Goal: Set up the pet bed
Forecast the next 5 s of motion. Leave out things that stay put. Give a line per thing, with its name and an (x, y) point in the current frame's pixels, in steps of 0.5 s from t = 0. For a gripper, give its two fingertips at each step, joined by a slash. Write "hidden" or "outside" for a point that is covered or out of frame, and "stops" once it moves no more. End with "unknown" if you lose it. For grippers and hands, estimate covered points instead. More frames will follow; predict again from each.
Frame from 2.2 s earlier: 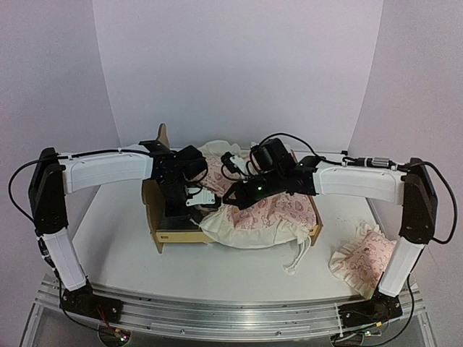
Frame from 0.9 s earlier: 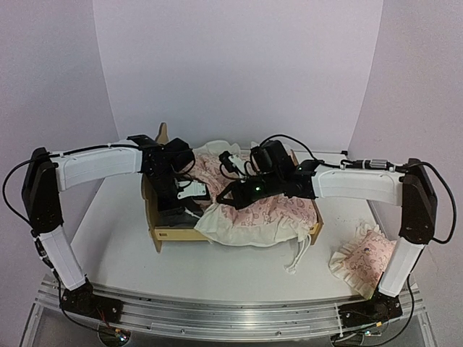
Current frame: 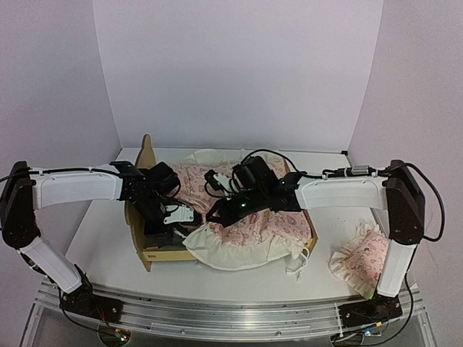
large pink cushion with white ruffles and ties: (241, 209) (241, 209) (241, 209) (242, 209) (242, 209) (242, 209) (242, 209) (241, 209) (235, 208) (230, 211) (229, 211)
robot's left gripper: (170, 234)/(170, 235) (175, 227)/(175, 230) (174, 235)/(174, 238) (180, 229)/(180, 229) (172, 225)/(172, 230) (178, 228)/(178, 234) (177, 233)/(177, 233) (173, 231)/(173, 231) (167, 248)/(167, 248) (158, 284)/(158, 284) (166, 290)/(166, 290)
robot's right gripper: (208, 218)/(208, 218) (208, 219)/(208, 219) (208, 219)/(208, 219) (210, 221)/(210, 221) (210, 220)/(210, 220) (209, 221)/(209, 221) (210, 221)/(210, 221) (209, 221)/(209, 221) (205, 225)/(210, 222) (205, 217)/(212, 214) (211, 231)/(219, 227)

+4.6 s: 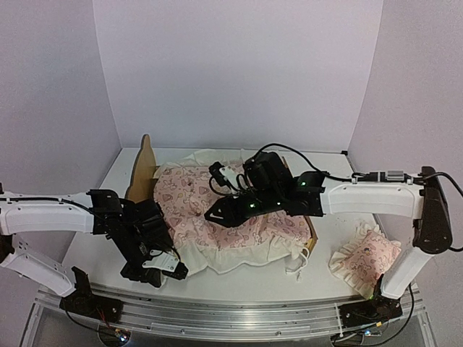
wooden pet bed frame: (216, 209) (216, 209) (216, 209) (216, 209) (217, 209) (220, 209) (225, 207) (231, 203) (231, 202) (230, 198) (228, 190)
large pink cushion with white ruffles and ties: (229, 211) (229, 211) (228, 212) (228, 212) (229, 212) (234, 213) (243, 210) (255, 205) (255, 203) (253, 199) (247, 191)
robot's left gripper: (158, 286)/(158, 286) (169, 290)/(169, 290) (157, 295)/(154, 299) (185, 243)/(175, 273) (179, 242)/(175, 264) (178, 259)/(178, 262) (186, 248)/(186, 251) (191, 244)/(191, 247) (193, 244)/(193, 246) (190, 233)/(190, 236) (191, 222)/(191, 229)
robot's right gripper: (206, 217)/(213, 214) (211, 232)/(219, 228) (214, 239)/(223, 234) (269, 221)/(282, 217) (277, 234)/(290, 230) (243, 246)/(252, 239) (200, 288)/(204, 273) (197, 262)/(204, 253) (196, 253)/(202, 247) (200, 258)/(201, 257) (200, 252)/(201, 252)

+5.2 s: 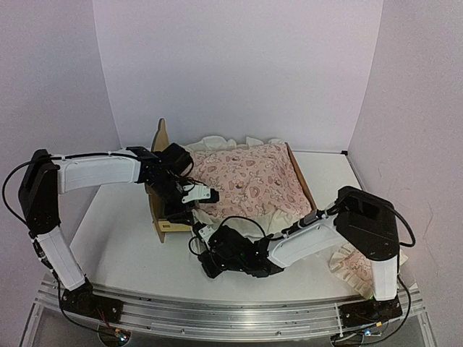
robot's left gripper: (192, 207)/(192, 224) (180, 212)/(176, 236) (177, 233)/(177, 251) (177, 244)/(176, 264) (176, 254)/(172, 272) (181, 258)/(176, 269) (185, 254)/(182, 262) (186, 251)/(182, 259) (186, 253)/(186, 253) (189, 240)/(188, 245) (174, 234)/(180, 243)
robot's right gripper: (200, 258)/(200, 257) (199, 264)/(200, 263) (192, 258)/(193, 258) (188, 255)/(189, 255) (182, 249)/(183, 249) (181, 250)/(182, 250) (181, 249)/(182, 249) (182, 247)/(183, 247) (182, 247)/(182, 248) (180, 238)/(181, 238) (182, 247)/(183, 247)

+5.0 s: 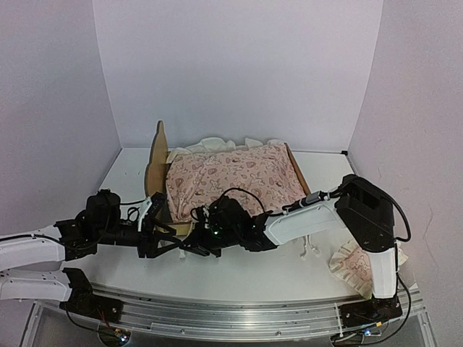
robot's left gripper: (175, 232)/(180, 242) (172, 246)/(178, 249) (179, 250)/(183, 253) (179, 249)/(179, 249) (174, 242)/(174, 242) (174, 243)/(174, 243) (173, 242)/(173, 242) (177, 247)/(177, 247) (175, 234)/(180, 241) (184, 243)/(192, 248) (182, 244)/(190, 249)
robot's right gripper: (182, 247)/(182, 247) (181, 244)/(182, 244) (180, 243)/(180, 243) (179, 246)/(183, 247) (194, 253)/(201, 247) (187, 246)/(195, 237) (192, 242)/(192, 242) (190, 254)/(190, 254) (193, 256)/(193, 256) (196, 260)/(196, 260) (205, 263)/(212, 260)

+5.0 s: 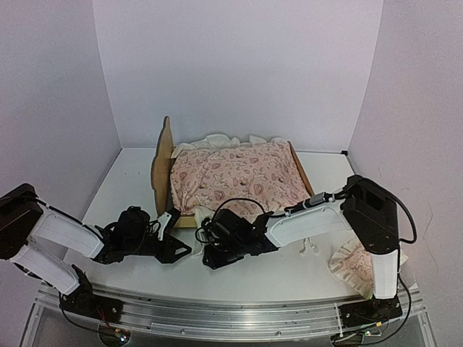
robot's left gripper: (182, 244)/(190, 249) (188, 240)/(196, 245) (187, 236)/(196, 240) (191, 232)/(200, 235) (193, 230)/(200, 232) (197, 232)/(197, 232) (196, 230)/(196, 230) (190, 232)/(190, 232) (189, 233)/(189, 233) (181, 233)/(190, 239) (174, 209)/(180, 220)
robot's right gripper: (205, 263)/(212, 260) (213, 261)/(223, 255) (220, 262)/(231, 254) (219, 256)/(226, 251) (221, 258)/(221, 257) (219, 257)/(219, 257) (215, 250)/(215, 250) (198, 229)/(198, 229) (193, 228)/(193, 228) (186, 224)/(186, 224) (183, 223)/(183, 223)

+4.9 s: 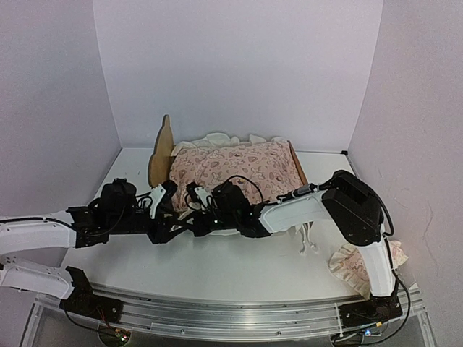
robot's left gripper: (178, 216)/(187, 226) (166, 221)/(168, 227) (168, 218)/(173, 224) (172, 216)/(177, 221) (176, 220)/(176, 220) (182, 219)/(182, 219) (183, 220)/(183, 220) (175, 223)/(179, 229) (167, 217)/(171, 224) (170, 220)/(174, 228) (175, 220)/(177, 228)
robot's right gripper: (183, 223)/(183, 223) (182, 222)/(182, 222) (183, 221)/(183, 221) (184, 220)/(184, 220) (184, 220)/(184, 220) (184, 219)/(184, 219) (178, 212)/(178, 212) (178, 219)/(178, 219) (179, 221)/(179, 221) stops

